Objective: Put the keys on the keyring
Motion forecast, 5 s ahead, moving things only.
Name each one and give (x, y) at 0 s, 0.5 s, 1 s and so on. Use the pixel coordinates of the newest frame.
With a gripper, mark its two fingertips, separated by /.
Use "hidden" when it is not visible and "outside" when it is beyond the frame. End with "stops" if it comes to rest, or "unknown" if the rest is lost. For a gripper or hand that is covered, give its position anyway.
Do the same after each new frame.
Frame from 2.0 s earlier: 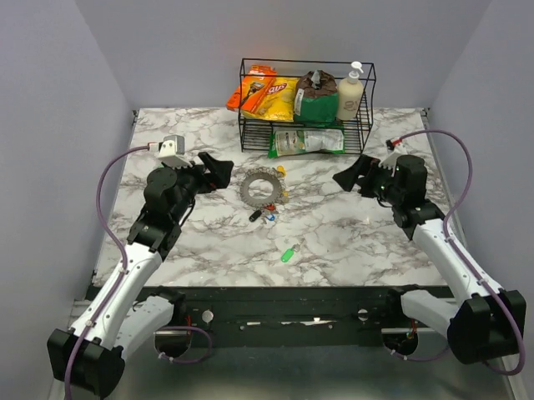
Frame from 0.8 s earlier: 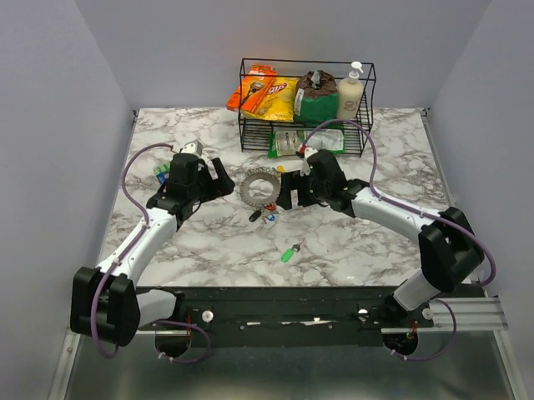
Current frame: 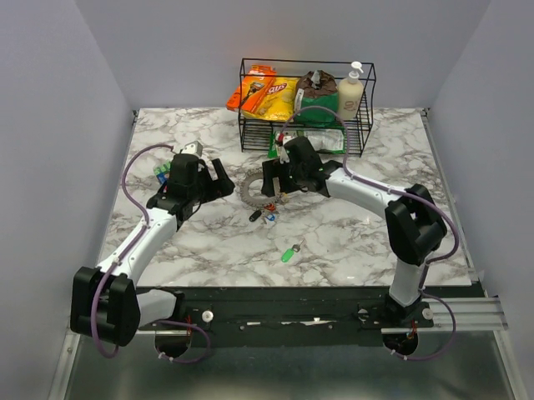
metal disc keyring with tagged keys: (261, 188) (261, 188) (261, 188) (261, 188) (261, 188) (261, 188) (260, 191) (255, 201) (250, 217) stops
robot's left gripper: (209, 190)/(232, 184) (206, 187)/(230, 181) (206, 190)/(229, 184) (206, 191)/(229, 184) (206, 191)/(229, 184) (205, 192)/(229, 185) (205, 191)/(228, 185) (204, 191)/(227, 185) (202, 192)/(226, 185) (204, 198)/(228, 191) (209, 205)/(232, 198)
robot's right gripper: (263, 192)/(285, 186) (244, 195)/(266, 188) (240, 197)/(259, 190) (243, 194)/(255, 190) (254, 186)/(254, 186) (256, 189)/(256, 189) (257, 197)/(257, 197) (249, 216)/(249, 216) (258, 212)/(258, 212) (274, 200)/(274, 200) (289, 202)/(289, 202)

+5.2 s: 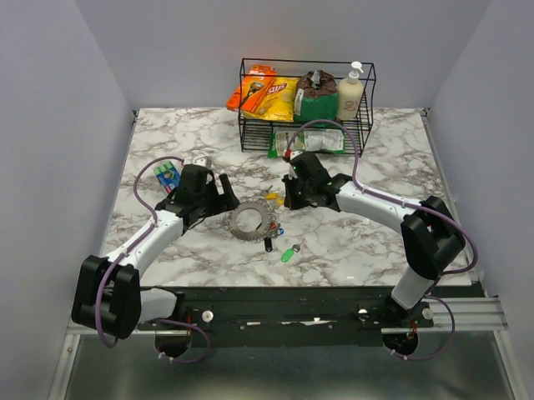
metal disc keyring with tagged keys: (249, 220) (249, 220) (249, 220) (249, 220) (252, 219) (256, 216) (260, 214) (264, 215) stops
robot's left gripper: (216, 208)/(238, 202) (228, 209)/(251, 205) (228, 209)/(250, 205) (219, 226)/(242, 221) (225, 228)/(248, 221) (235, 214)/(256, 207) (243, 202)/(263, 197) (253, 198)/(272, 193) (246, 188)/(267, 184) (228, 203)/(251, 199) (222, 218)/(243, 214)
robot's right gripper: (286, 203)/(286, 203) (277, 216)/(277, 216) (267, 224)/(269, 223) (259, 209)/(260, 209) (272, 205)/(273, 205) (278, 211)/(279, 211) (282, 222)/(282, 222) (277, 230)/(278, 229) (277, 222)/(277, 221) (283, 217)/(284, 217) (297, 209)/(297, 209)

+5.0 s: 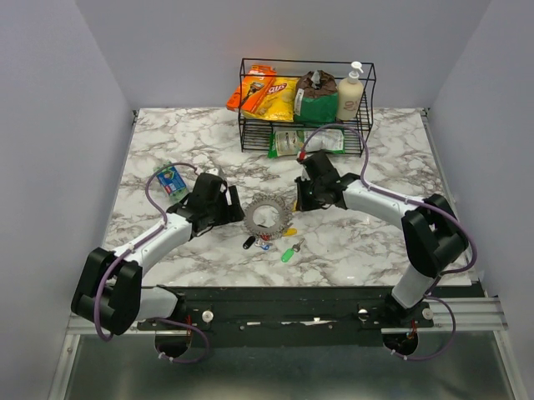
robot's left gripper: (222, 218)/(243, 213) (227, 221)/(239, 218) (231, 217)/(242, 215) (232, 216)/(242, 214) (236, 220)/(243, 219) (240, 217)/(243, 217) (245, 216)/(245, 216) (247, 211)/(247, 211) (250, 205)/(250, 205) (258, 202)/(258, 202) (261, 199)/(261, 199)
robot's right gripper: (297, 208)/(297, 208) (295, 212)/(296, 211) (289, 213)/(292, 212) (280, 215)/(285, 213) (278, 215)/(284, 213) (278, 215)/(284, 213) (278, 215)/(284, 213) (276, 214)/(288, 209) (276, 212)/(292, 202) (277, 205)/(290, 190) (278, 208)/(283, 188)

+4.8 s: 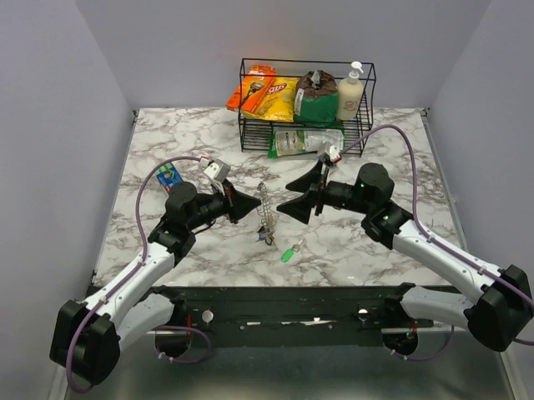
metal disc keyring with tagged keys: (265, 209) (268, 209) (270, 217) (271, 223) (273, 226) (273, 228) (274, 230) (282, 239) (290, 248) (295, 251) (295, 249)
robot's left gripper: (261, 200)/(261, 200) (262, 200)/(262, 200) (264, 204)/(264, 204) (267, 208)/(267, 208) (270, 209)/(270, 209) (271, 210)/(271, 210) (271, 211)/(271, 211) (260, 193)/(268, 210) (264, 198)/(269, 217) (280, 216)/(280, 237) (287, 224)/(286, 240)
robot's right gripper: (277, 206)/(285, 187) (275, 210)/(277, 190) (273, 212)/(274, 192) (273, 216)/(270, 198) (272, 217)/(269, 200) (274, 219)/(271, 201) (272, 210)/(272, 210) (277, 216)/(277, 216) (290, 234)/(290, 234) (297, 241)/(297, 241) (297, 240)/(297, 240)

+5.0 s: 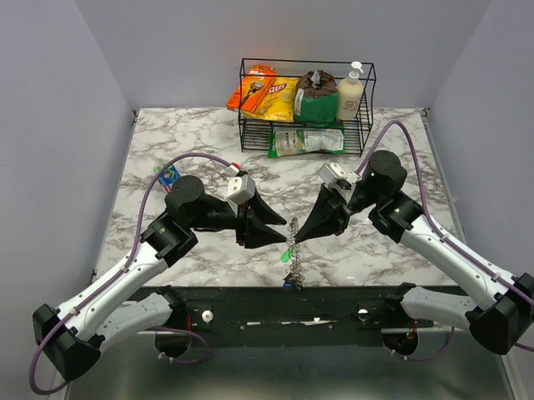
metal disc keyring with tagged keys: (295, 249) (271, 240) (266, 230) (261, 223) stops
robot's left gripper: (286, 223)/(286, 238) (238, 182)/(258, 196) (225, 181)/(248, 190) (223, 182)/(247, 190) (223, 183)/(247, 190) (225, 185)/(250, 192) (236, 191)/(260, 199) (234, 199)/(254, 201) (235, 206)/(254, 205) (233, 214)/(247, 212) (232, 218)/(242, 216)
robot's right gripper: (295, 238)/(295, 238) (269, 224)/(269, 224) (248, 212)/(248, 212) (242, 206)/(242, 206) (237, 202)/(245, 198) (252, 196)/(266, 186) (274, 210)/(292, 202) (281, 219)/(296, 214) (274, 237)/(287, 230) (269, 227)/(282, 221) (264, 225)/(277, 219)

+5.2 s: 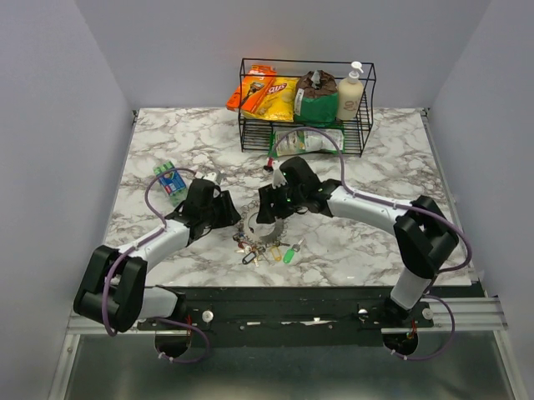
metal disc keyring with tagged keys: (262, 223) (262, 223) (262, 223) (262, 223) (262, 223) (263, 223) (263, 223) (263, 223) (260, 222) (253, 220) (249, 217)
robot's left gripper: (230, 218)/(240, 216) (207, 218)/(222, 211) (201, 211)/(217, 203) (200, 213)/(217, 205) (200, 214)/(217, 206) (203, 216)/(219, 209) (211, 219)/(225, 214) (222, 212)/(235, 207) (232, 211)/(245, 207) (233, 219)/(245, 214) (231, 227)/(243, 222)
robot's right gripper: (257, 221)/(270, 215) (238, 224)/(251, 220) (232, 226)/(243, 223) (234, 230)/(243, 227) (237, 230)/(244, 228) (240, 224)/(248, 220) (284, 211)/(284, 211) (299, 231)/(299, 231) (281, 230)/(281, 230) (275, 221)/(275, 221) (265, 205)/(265, 205)

